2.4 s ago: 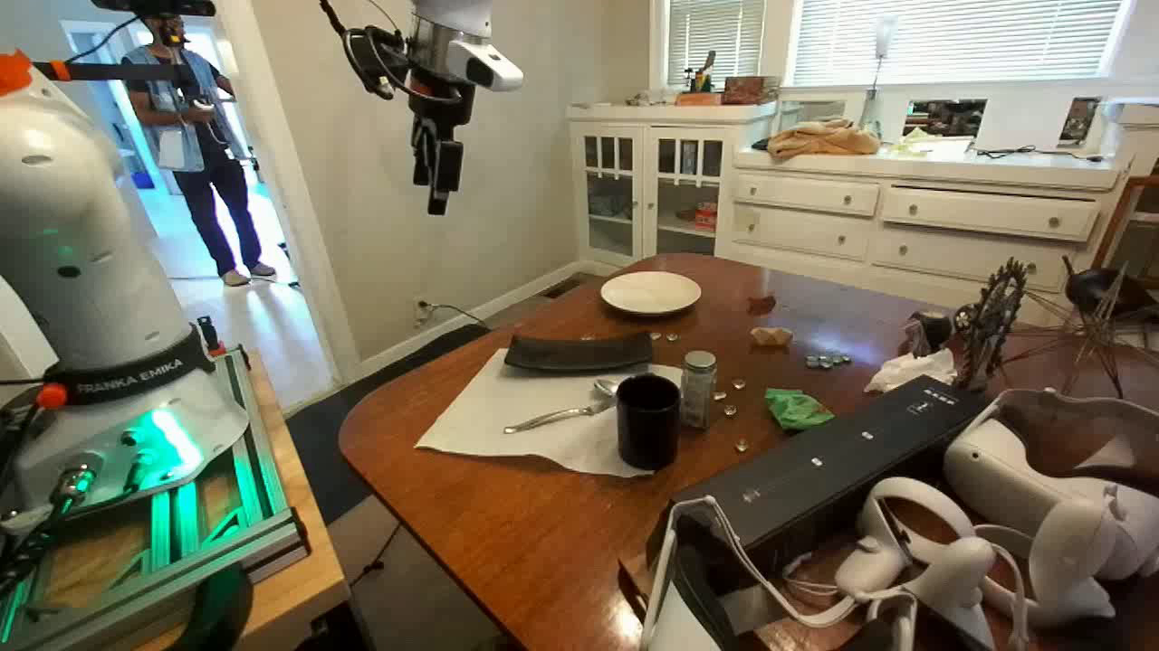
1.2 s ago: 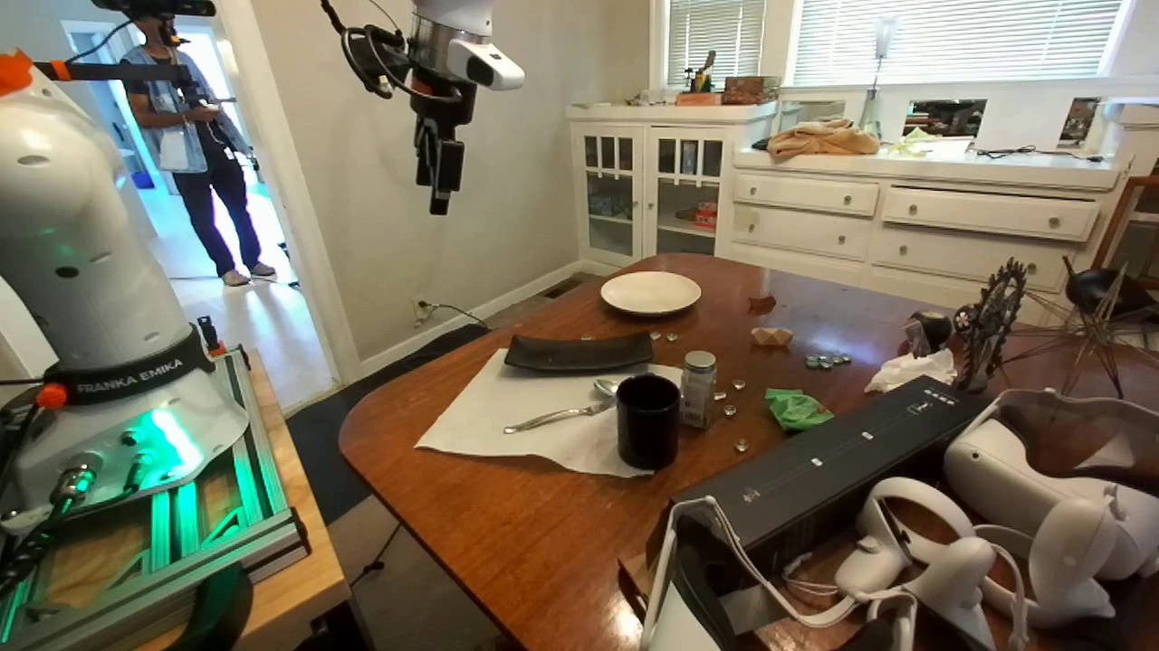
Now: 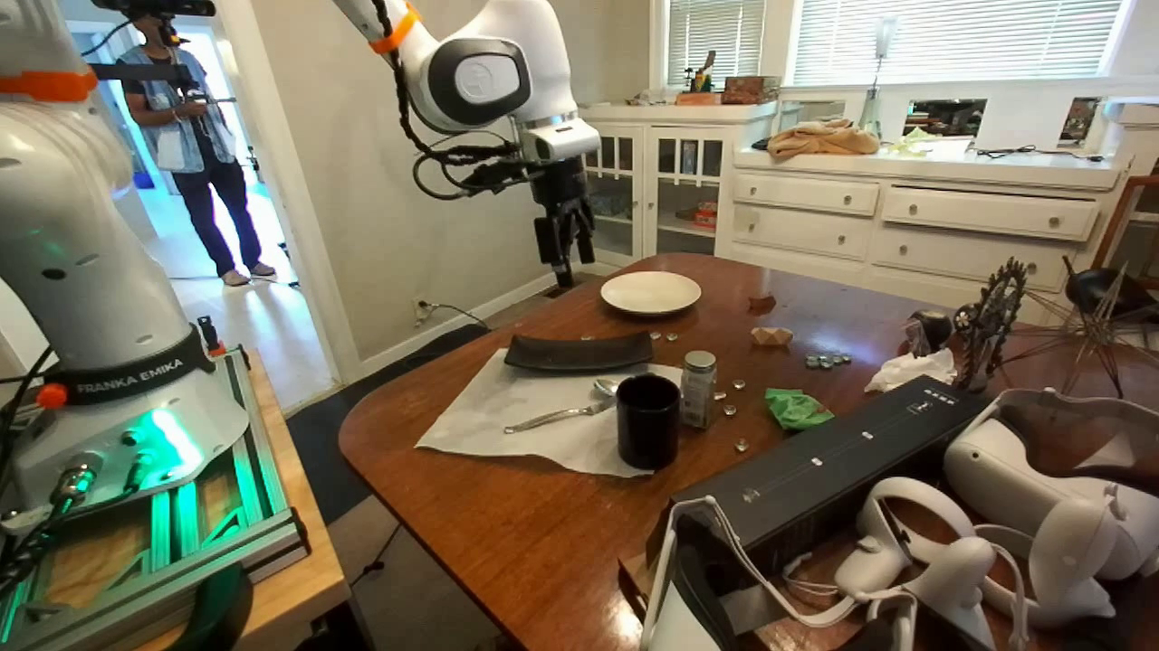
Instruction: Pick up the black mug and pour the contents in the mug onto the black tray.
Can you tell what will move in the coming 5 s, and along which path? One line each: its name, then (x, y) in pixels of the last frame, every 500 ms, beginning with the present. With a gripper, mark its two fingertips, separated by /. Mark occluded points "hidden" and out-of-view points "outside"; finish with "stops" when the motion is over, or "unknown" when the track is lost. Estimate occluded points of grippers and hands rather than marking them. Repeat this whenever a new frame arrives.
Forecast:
black mug: (646, 421) (646, 421) (646, 421) (646, 421) (646, 421) (646, 421) (646, 421) (652, 426) (662, 424) (664, 401) (658, 388)
gripper: (567, 285)/(586, 263) (602, 327)/(639, 307) (595, 333)/(640, 319) (595, 339)/(649, 326) (584, 349)/(642, 339) (595, 370)/(653, 361) (620, 379)/(676, 369) (639, 390)/(672, 385) (650, 385)/(663, 383) (658, 349)/(670, 346) (649, 330)/(661, 326)

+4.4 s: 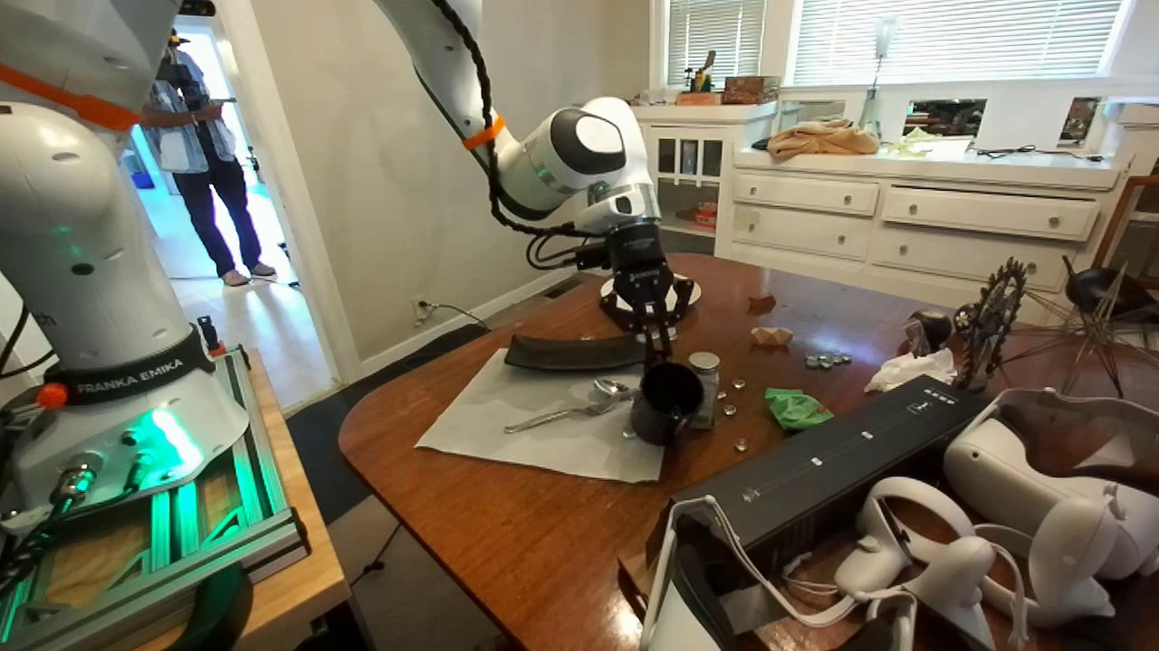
black mug: (665, 403) (659, 390) (654, 378) (657, 386) (666, 410) (658, 420) (635, 416) (615, 414) stops
gripper: (655, 359)/(668, 357) (653, 329)/(665, 326) (638, 331)/(649, 327) (668, 333)/(679, 329) (665, 362)/(676, 356) (645, 375)/(656, 370) (619, 369)/(630, 364) (586, 370)/(618, 354) (564, 370)/(612, 349) (548, 380)/(592, 364) (553, 379)/(596, 362)

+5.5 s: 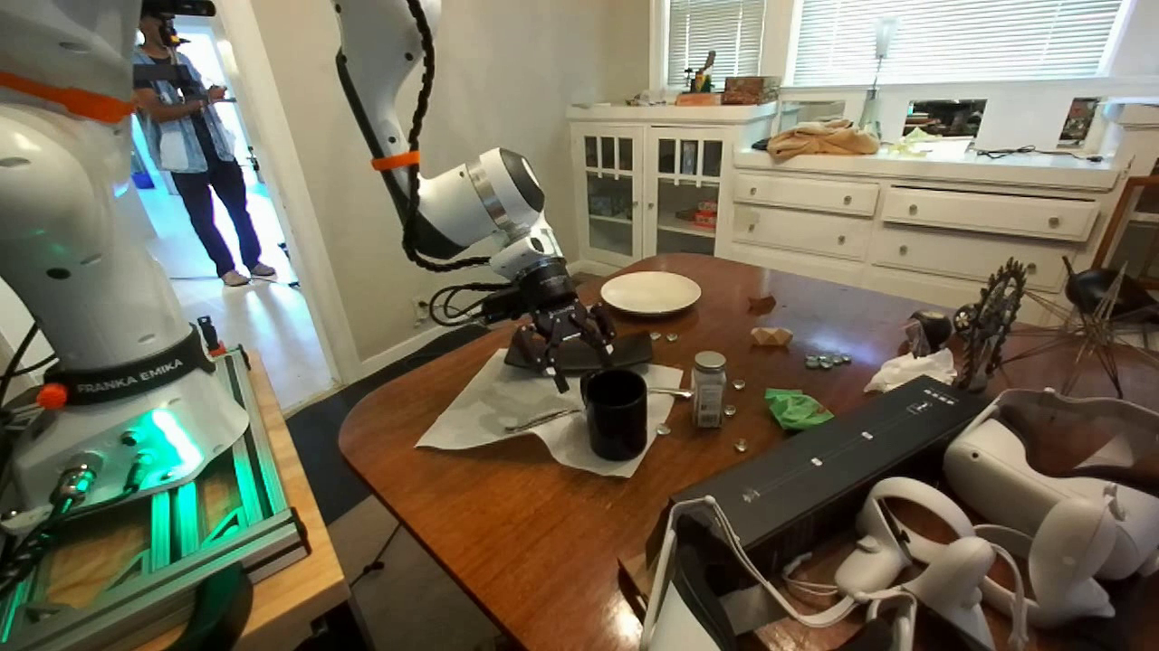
black mug: (616, 414) (619, 419) (632, 403) (635, 372) (611, 334) (570, 313) (548, 319) (547, 321) (547, 308) (538, 301) (531, 299)
gripper: (569, 389)/(611, 372) (592, 395)/(605, 389) (601, 391)/(611, 386) (622, 342)/(632, 337) (589, 311)/(599, 307) (553, 287)/(562, 284) (537, 293)/(547, 292) (545, 300)/(555, 300) (547, 282)/(556, 283) (540, 281)/(549, 281) (536, 286)/(544, 286)

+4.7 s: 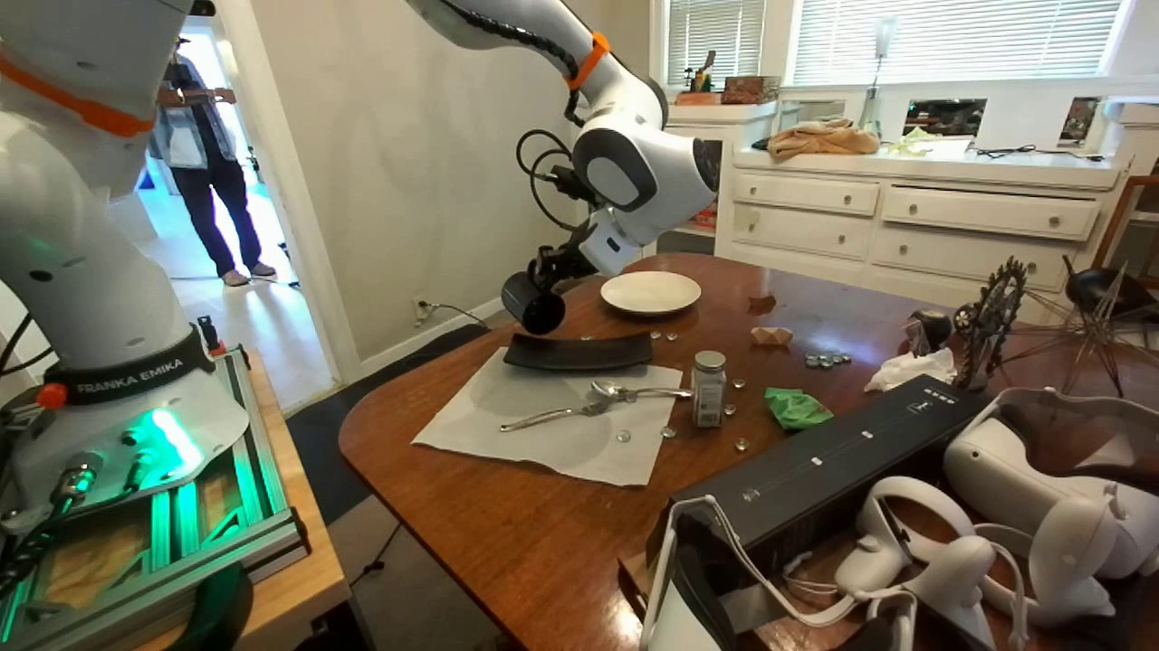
black mug: (532, 300) (529, 298) (530, 295) (533, 295) (551, 293) (577, 287) (592, 285) (614, 267) (640, 245) (670, 249) (695, 275)
gripper: (537, 284)/(546, 284) (534, 283)/(543, 284) (535, 281)/(544, 282) (535, 277)/(544, 277) (553, 280)/(561, 278) (572, 263)/(578, 259) (576, 266)/(581, 261) (594, 257)/(596, 251) (616, 237)/(615, 231) (646, 252)/(642, 248) (681, 271)/(676, 269)

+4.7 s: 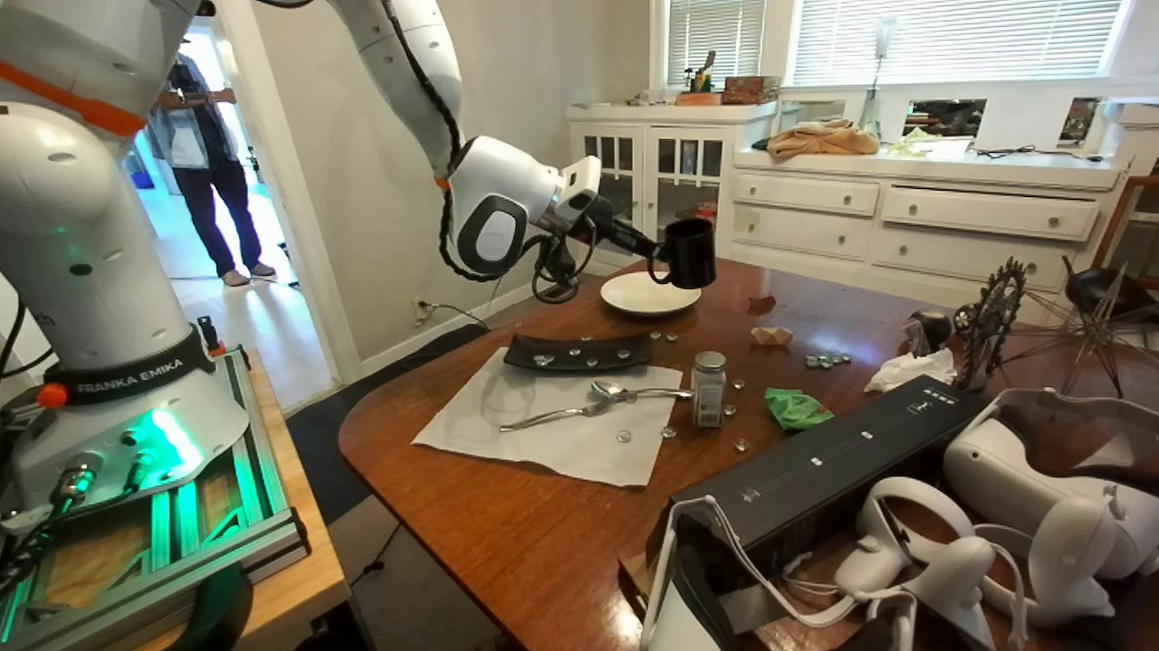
black mug: (686, 255) (703, 292) (695, 344) (690, 343) (696, 329) (700, 328) (701, 345) (701, 351) stops
gripper: (666, 256)/(661, 253) (680, 293)/(676, 290) (667, 336)/(667, 330) (661, 334)/(662, 328) (667, 310)/(666, 305) (674, 323)/(672, 319) (674, 339)/(672, 334) (674, 344)/(672, 340) (683, 340)/(677, 325) (676, 320)/(678, 294) (643, 315)/(642, 290)

